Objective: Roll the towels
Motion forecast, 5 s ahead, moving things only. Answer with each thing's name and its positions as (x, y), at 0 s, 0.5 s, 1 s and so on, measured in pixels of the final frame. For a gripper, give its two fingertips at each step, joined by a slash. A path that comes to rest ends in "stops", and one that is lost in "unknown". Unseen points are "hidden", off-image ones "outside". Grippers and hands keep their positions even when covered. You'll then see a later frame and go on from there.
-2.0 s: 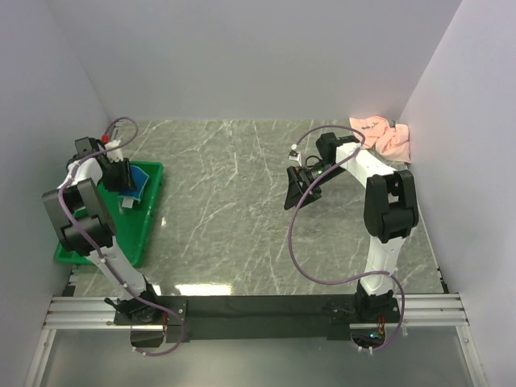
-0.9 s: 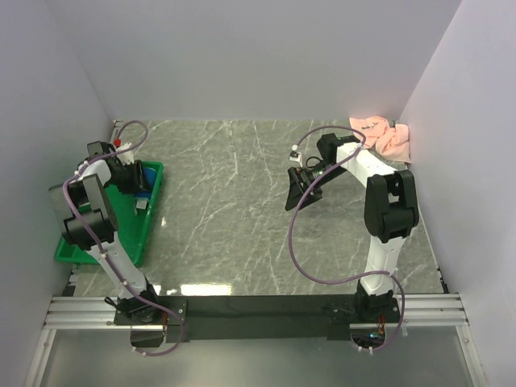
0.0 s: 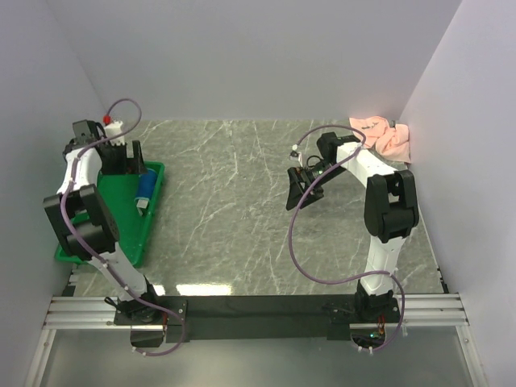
pink towel: (384, 139) (384, 139) (384, 139) (384, 139) (377, 144) (364, 153) (313, 183) (285, 208) (290, 207) stops
robot's left gripper: (123, 172)/(147, 171) (120, 111)/(152, 121) (137, 121)/(167, 128) (141, 133)/(170, 139) (143, 137)/(172, 144) (151, 151)/(179, 157) (153, 160)/(177, 163) (201, 202)/(212, 213) (228, 224)/(238, 234) (225, 225)/(239, 237) (234, 231)/(246, 242)
robot's right gripper: (287, 209)/(299, 207) (333, 153)/(356, 143) (364, 148)/(385, 140) (364, 152)/(383, 141) (374, 146)/(374, 146) (334, 159)/(334, 159) (278, 215)/(278, 215) (298, 214)/(304, 209) (346, 197)/(353, 194) (351, 196)/(355, 195) (350, 194)/(350, 194)

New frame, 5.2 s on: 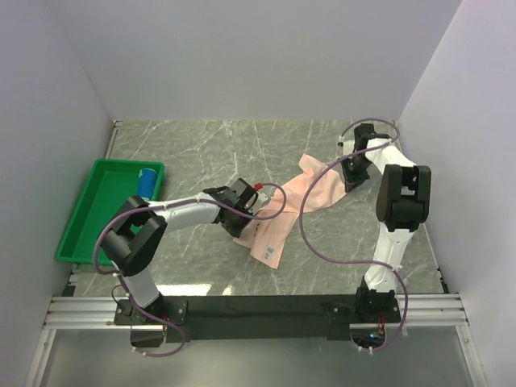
pink towel: (291, 206) (271, 203) (267, 170) (270, 156) (265, 210) (265, 212) (265, 212) (268, 211) stops
robot's left gripper: (239, 234)/(239, 235) (215, 196)/(215, 196) (201, 154)/(201, 154) (188, 148)/(188, 148) (186, 227)/(192, 241) (196, 200)/(201, 204) (191, 184)/(196, 185) (192, 184)/(194, 185) (189, 181)/(193, 182) (199, 220)/(202, 223) (200, 238)/(201, 240)
robot's right gripper: (347, 191)/(347, 191) (351, 161)/(351, 161) (351, 132)/(351, 132) (348, 134)/(348, 134) (343, 230)/(357, 223) (345, 180)/(348, 179) (326, 176)/(328, 176) (329, 176)/(329, 176) (324, 174)/(329, 173) (338, 204)/(339, 203) (342, 222)/(342, 222)

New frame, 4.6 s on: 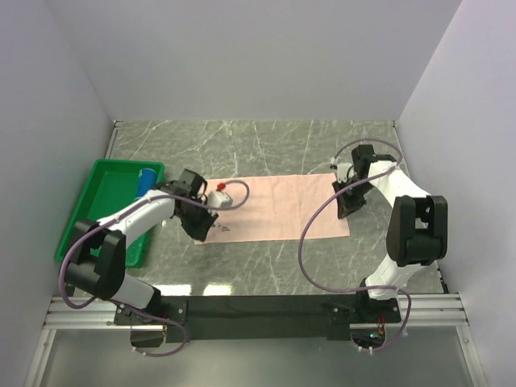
robot's left gripper: (202, 236)/(204, 239) (200, 239)/(201, 241) (199, 239)/(200, 240) (199, 239)/(200, 240) (192, 240)/(193, 240) (191, 224)/(197, 232) (179, 179)/(190, 185) (178, 176)/(190, 181) stops
robot's right gripper: (340, 218)/(340, 217) (342, 222)/(342, 222) (345, 230)/(345, 230) (347, 232)/(347, 232) (345, 237)/(345, 237) (335, 209)/(342, 207) (332, 172)/(336, 172) (325, 180)/(331, 179) (322, 183)/(329, 182) stops

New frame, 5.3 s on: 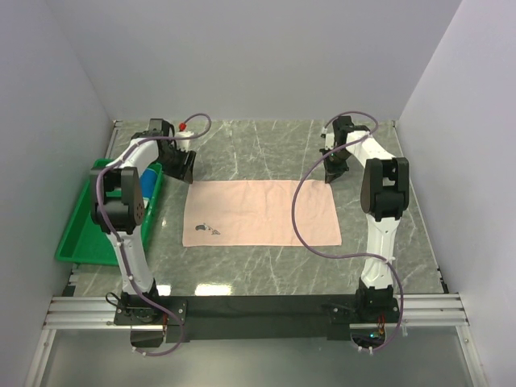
pink towel: (261, 214) (261, 214) (262, 213) (262, 209) (262, 207) (263, 215) (263, 217) (267, 219) stops
robot's left gripper: (181, 178)/(193, 182) (189, 180)/(196, 182) (193, 181)/(195, 182) (193, 177)/(193, 177) (188, 174)/(188, 174) (184, 209)/(184, 209) (184, 216)/(184, 216) (179, 222)/(179, 222) (183, 223)/(188, 226) (195, 227)/(201, 229) (193, 223)/(200, 227)
robot's right gripper: (326, 182)/(326, 182) (326, 182)/(326, 182) (326, 181)/(326, 181) (328, 175)/(328, 175) (330, 172)/(330, 172) (336, 201)/(336, 201) (335, 209)/(335, 209) (346, 213)/(346, 213) (346, 218)/(346, 218) stops

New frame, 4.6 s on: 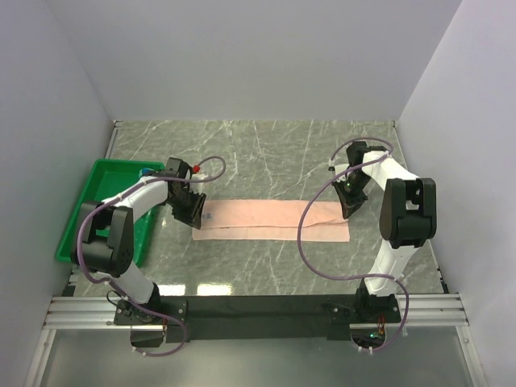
robot's left gripper: (194, 225)/(200, 227) (193, 219)/(199, 224) (195, 221)/(197, 228) (198, 224)/(200, 230) (198, 226)/(198, 226) (195, 223)/(195, 223) (193, 232)/(193, 232) (195, 239)/(195, 239) (193, 233)/(193, 233) (193, 239)/(193, 239) (194, 242)/(194, 242)
robot's right gripper: (346, 218)/(346, 218) (346, 217)/(346, 217) (345, 219)/(345, 219) (345, 218)/(345, 218) (345, 218)/(345, 218) (345, 215)/(345, 215) (346, 226)/(346, 226) (344, 226)/(344, 226) (347, 221)/(347, 221) (347, 230)/(347, 230) (347, 230)/(347, 230)

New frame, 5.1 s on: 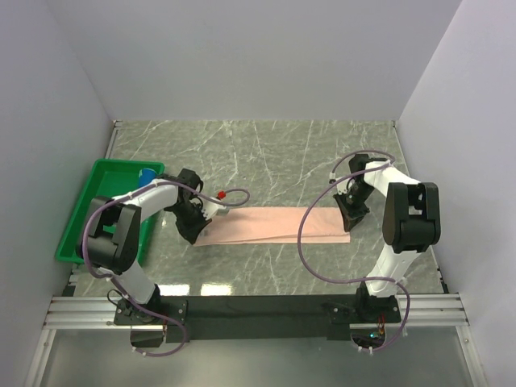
pink towel: (271, 226) (269, 226) (268, 225) (268, 220) (268, 219) (271, 219) (284, 219) (274, 219) (271, 219) stops
robot's left gripper: (194, 242)/(194, 242) (196, 224)/(199, 231) (202, 221)/(204, 222) (200, 217)/(205, 219) (197, 207)/(206, 212) (195, 206)/(205, 211) (192, 204)/(207, 212) (186, 197)/(207, 205) (184, 199)/(206, 206) (183, 201)/(205, 208) (183, 203)/(203, 210)
robot's right gripper: (347, 230)/(347, 230) (344, 211)/(348, 210) (339, 224)/(342, 223) (338, 201)/(346, 199) (342, 213)/(350, 212) (342, 217)/(342, 217) (361, 212)/(361, 212) (318, 212)/(318, 212) (296, 216)/(296, 216) (287, 218)/(287, 218) (282, 218)/(285, 218)

